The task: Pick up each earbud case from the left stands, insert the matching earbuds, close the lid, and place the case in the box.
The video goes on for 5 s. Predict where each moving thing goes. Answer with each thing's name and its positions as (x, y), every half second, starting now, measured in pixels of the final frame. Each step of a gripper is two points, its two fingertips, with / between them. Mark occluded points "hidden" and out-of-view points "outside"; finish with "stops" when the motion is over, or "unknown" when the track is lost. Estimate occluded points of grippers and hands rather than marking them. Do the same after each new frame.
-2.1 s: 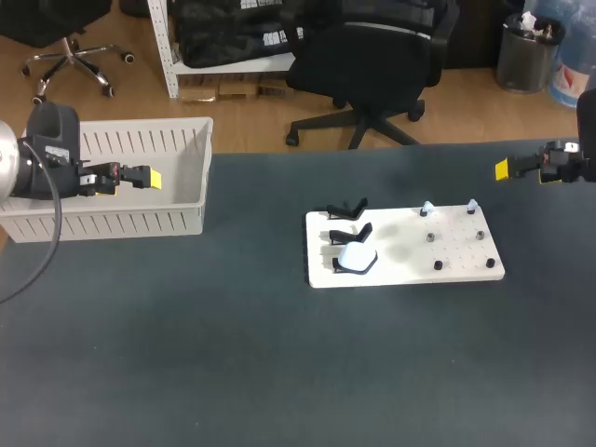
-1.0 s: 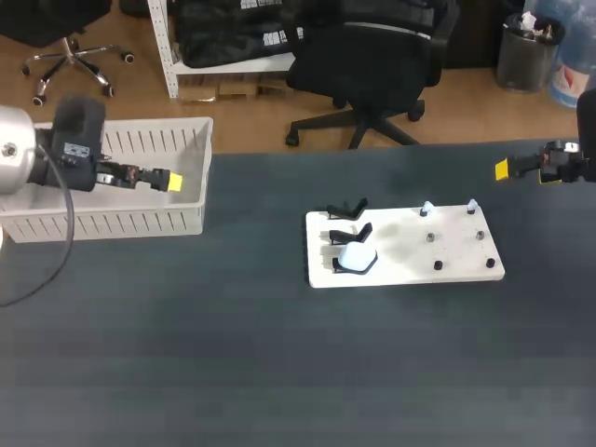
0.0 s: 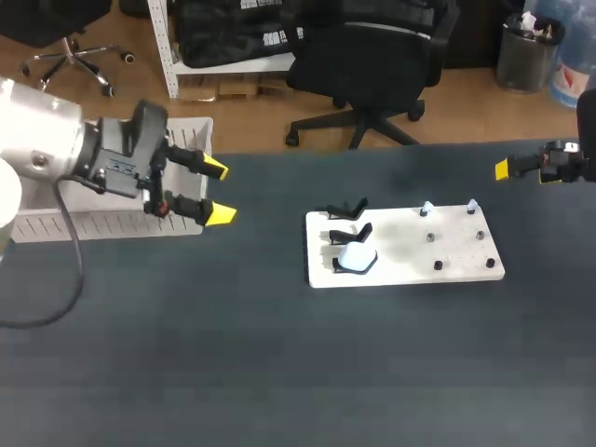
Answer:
robot's left gripper: (224, 173)/(231, 213) (272, 202)/(274, 244) (304, 233)/(305, 256) (326, 247)/(326, 267) (332, 244)/(333, 272) (337, 247)/(338, 272) (345, 248)/(345, 275) (350, 249)/(350, 269) (353, 251)/(353, 269) stops

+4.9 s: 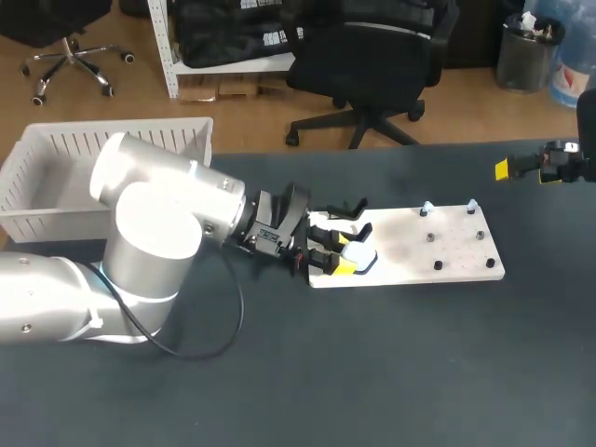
light blue earbud case: (357, 256) (346, 238) (336, 220) (329, 210) (329, 210) (335, 210) (346, 213) (352, 210) stops
robot's left gripper: (354, 253)/(355, 267) (354, 251)/(354, 261) (343, 214)/(343, 225) (329, 210)/(329, 221) (329, 210)/(330, 221) (334, 211)/(335, 224) (349, 212)/(349, 225) (354, 208)/(354, 221) stops
robot's right gripper: (500, 175)/(542, 178) (500, 175)/(542, 178) (500, 175)/(542, 178) (500, 175)/(542, 178) (500, 175)/(542, 178) (489, 174)/(529, 174) (455, 203)/(490, 193) (411, 230)/(449, 220) (370, 231)/(407, 221) (355, 227)/(392, 217) (357, 221)/(394, 213)

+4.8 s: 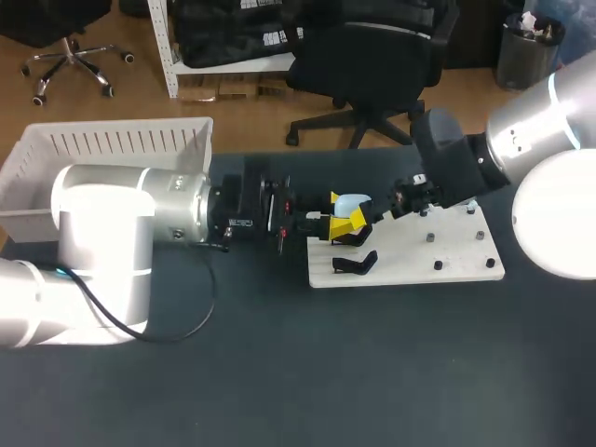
light blue earbud case: (353, 210) (352, 210) (353, 208) (354, 206) (338, 212) stops
robot's left gripper: (355, 208)/(355, 221) (355, 208)/(355, 221) (355, 208)/(355, 221) (355, 208)/(355, 221) (341, 215)/(340, 227) stops
robot's right gripper: (356, 223)/(393, 214) (359, 218)/(396, 210) (359, 206)/(398, 198) (413, 176)/(454, 167) (452, 193)/(495, 176) (465, 204)/(510, 188) (468, 208)/(494, 198) (467, 208)/(488, 200) (468, 210)/(485, 204) (470, 210)/(483, 206) (472, 211)/(482, 208)

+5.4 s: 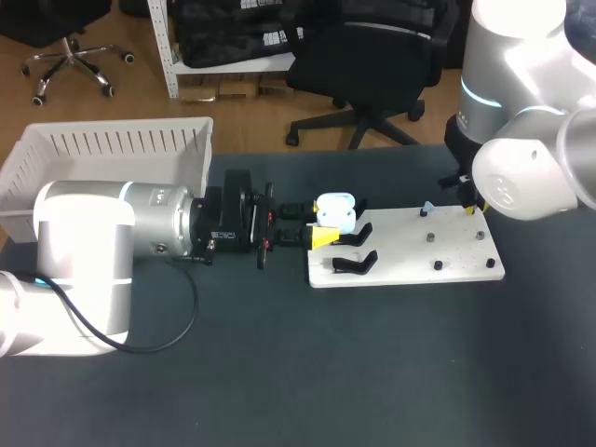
light blue earbud: (474, 206) (469, 202) (444, 193) (391, 191) (362, 195) (352, 194) (345, 198) (341, 196) (333, 201) stops
robot's right gripper: (473, 211)/(481, 208) (470, 205)/(479, 202) (443, 198)/(453, 196) (382, 199)/(394, 196) (362, 204)/(375, 201) (346, 191)/(358, 192) (348, 201)/(360, 204) (340, 196)/(350, 201) (333, 201)/(343, 207) stops

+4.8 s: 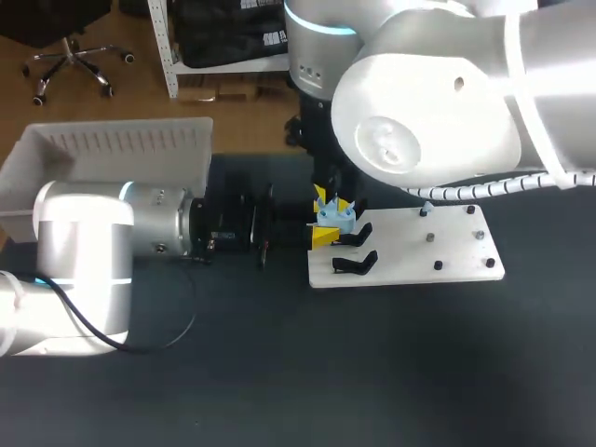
light blue earbud: (332, 205) (334, 206) (337, 209) (340, 211) stops
robot's right gripper: (334, 204)/(344, 209) (336, 205)/(345, 211) (339, 207)/(348, 213) (339, 212)/(349, 218) (351, 183)/(374, 196) (419, 176)/(452, 184) (427, 192)/(458, 195) (420, 209)/(444, 210) (424, 210)/(447, 211) (425, 208)/(443, 210) (425, 211)/(439, 212)

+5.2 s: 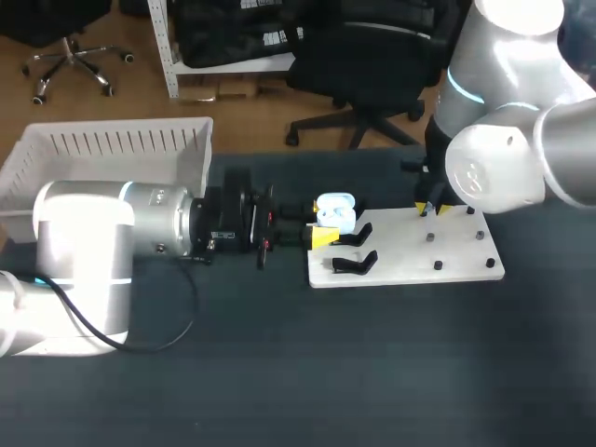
light blue earbud: (427, 208) (428, 208) (437, 195) (441, 161) (415, 166) (377, 169) (354, 180) (334, 193) (332, 199) (333, 204) (333, 205)
robot's right gripper: (425, 211)/(439, 212) (427, 211)/(436, 212) (433, 197)/(443, 198) (443, 157)/(454, 159) (406, 171)/(418, 172) (387, 169)/(399, 168) (325, 193)/(335, 187) (325, 197)/(335, 191) (325, 204)/(335, 199) (330, 205)/(340, 200) (329, 207)/(340, 202)

